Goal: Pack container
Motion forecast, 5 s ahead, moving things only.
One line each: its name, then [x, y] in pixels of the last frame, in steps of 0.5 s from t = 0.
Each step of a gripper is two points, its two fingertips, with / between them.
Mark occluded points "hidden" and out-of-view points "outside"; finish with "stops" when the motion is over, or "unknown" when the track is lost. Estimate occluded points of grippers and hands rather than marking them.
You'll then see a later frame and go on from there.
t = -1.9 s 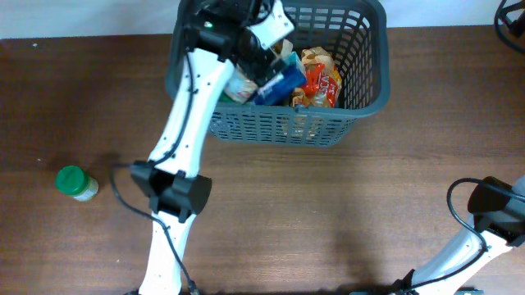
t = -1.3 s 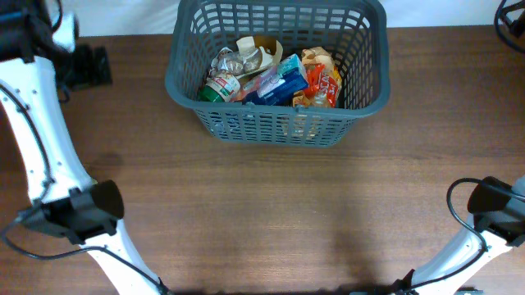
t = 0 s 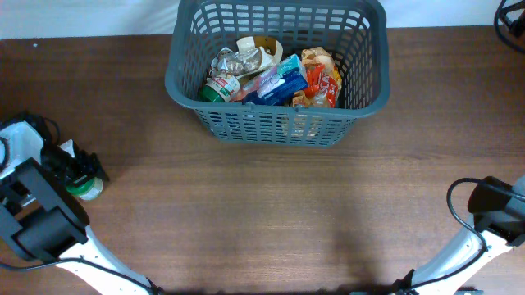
small jar with green lid: [82, 183] [127, 139] [205, 59] [250, 34] [249, 68] stops
robot's left gripper: [82, 198]/[109, 181] [91, 186]/[109, 172] [115, 21]/[138, 30] [278, 12]/[288, 41] [242, 15]/[268, 50] outside [90, 60]/[136, 58] [94, 67]/[140, 65] stops
robot's right gripper: [504, 12]/outside [504, 12]/outside [504, 12]/outside [504, 12]/outside [504, 12]/outside [504, 12]/outside [493, 10]/outside [413, 2]/[453, 13] outside [499, 83]/outside [414, 165]/[463, 173]

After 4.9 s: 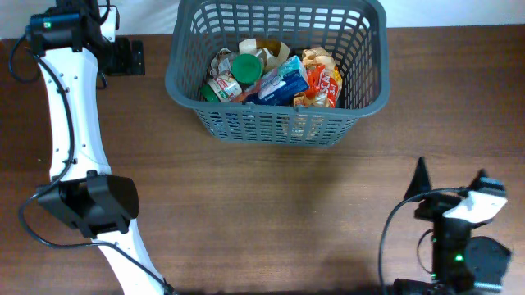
robot's left gripper: [94, 67]/[140, 65] [94, 67]/[140, 65] [94, 67]/[140, 65] [94, 67]/[140, 65] [89, 94]/[147, 96] [76, 124]/[139, 121] [123, 176]/[172, 174] [142, 180]/[187, 184] stops
robot's right gripper: [423, 159]/[474, 168] [401, 174]/[445, 181] [397, 175]/[439, 181] stops

